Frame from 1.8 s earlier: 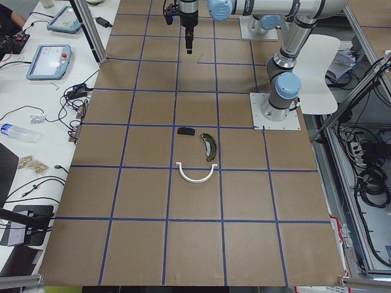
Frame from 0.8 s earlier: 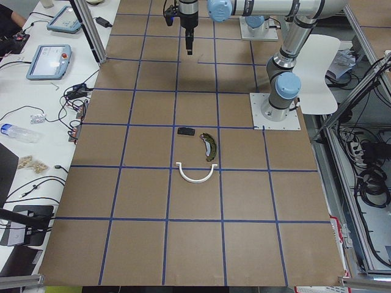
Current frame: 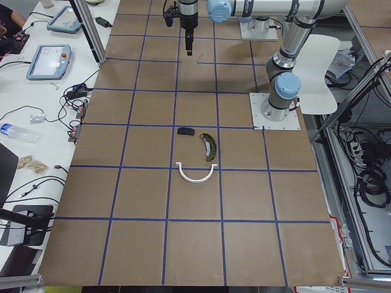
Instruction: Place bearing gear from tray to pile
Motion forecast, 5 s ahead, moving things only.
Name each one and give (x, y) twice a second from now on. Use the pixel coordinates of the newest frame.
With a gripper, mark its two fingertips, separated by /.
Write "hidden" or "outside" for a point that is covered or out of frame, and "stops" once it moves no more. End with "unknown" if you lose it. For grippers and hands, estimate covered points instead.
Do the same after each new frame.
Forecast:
robot's right gripper: outside outside outside outside outside outside outside outside outside (181, 3)/(181, 1) (182, 25)/(182, 23)

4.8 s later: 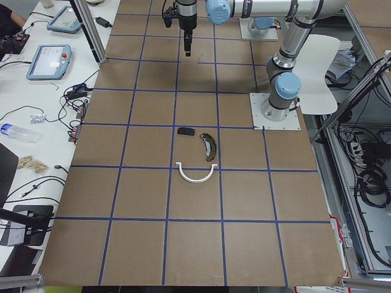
robot's left gripper: (189, 57)/(190, 45) (188, 57)/(189, 45) (188, 57)/(189, 45) (188, 57)/(189, 45) (187, 59)/(187, 46) (185, 61)/(184, 49) (181, 61)/(181, 50) (184, 63)/(185, 53) (189, 66)/(188, 56) (190, 68)/(189, 59) (193, 70)/(192, 64)
robot's right gripper: (180, 17)/(180, 15) (189, 39)/(189, 37) (192, 57)/(192, 54) (191, 61)/(191, 58) (181, 39)/(180, 31) (179, 6)/outside outside outside outside outside outside

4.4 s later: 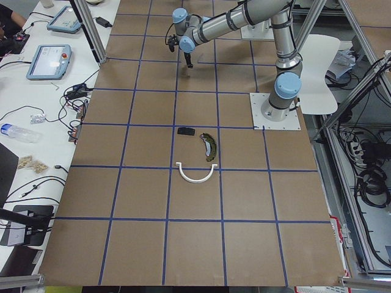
small black bearing gear: (191, 65) (191, 65) (191, 65) (189, 67) (181, 75) (172, 83) (172, 105) (175, 129) (180, 134) (185, 138) (189, 141)
small black bearing gear: hidden hidden hidden hidden hidden hidden hidden (182, 42) (182, 52) (183, 63) (184, 70)
robot's left gripper: (190, 68)/(188, 58) (193, 70)/(192, 63) (193, 69)/(192, 65) (191, 68)/(191, 66) (180, 71)/(180, 68) (171, 84)/(171, 81) (172, 110)/(172, 106) (177, 131)/(178, 127) (184, 141)/(185, 137) (189, 141)/(189, 138) (188, 144)/(189, 135)
robot's right gripper: outside outside outside outside outside outside (181, 14)/(181, 13) (182, 45)/(183, 43) (185, 65)/(186, 63) (185, 68)/(188, 62) (182, 48)/(185, 39)

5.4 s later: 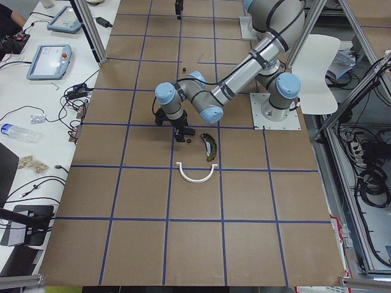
small black bearing gear: (184, 70) (184, 70) (184, 70) (184, 70) (184, 70) (184, 70) (184, 70) (182, 69) (173, 79) (160, 101) (164, 129)
robot's left gripper: (184, 142)/(187, 127) (171, 109)/(174, 95) (170, 80)/(171, 67) (174, 69)/(177, 59) (179, 71)/(181, 61) (184, 74)/(186, 65) (185, 74)/(186, 68) (184, 71)/(184, 70) (172, 74)/(172, 73) (160, 102)/(161, 100) (168, 132)/(168, 130)
robot's right gripper: (180, 21)/(182, 12) outside outside outside outside stops

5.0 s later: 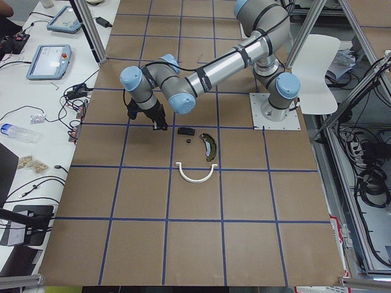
small black bearing gear: (164, 129) (172, 134) (180, 140) (182, 142) (185, 144) (187, 144) stops
robot's left gripper: (167, 132)/(168, 129) (176, 138)/(176, 135) (182, 139)/(182, 137) (185, 141)/(185, 139) (188, 143)/(188, 140) (189, 143)/(189, 141) (190, 145)/(190, 143) (189, 147)/(190, 141) (184, 144)/(185, 134) (166, 110)/(169, 97) (166, 64)/(169, 52)

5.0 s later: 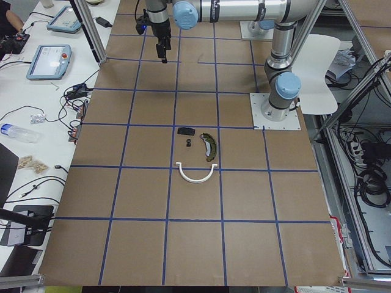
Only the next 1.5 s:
robot's left gripper: (164, 66)/(168, 54) (181, 51)/(184, 39) (187, 53)/(190, 42) (189, 54)/(193, 42)

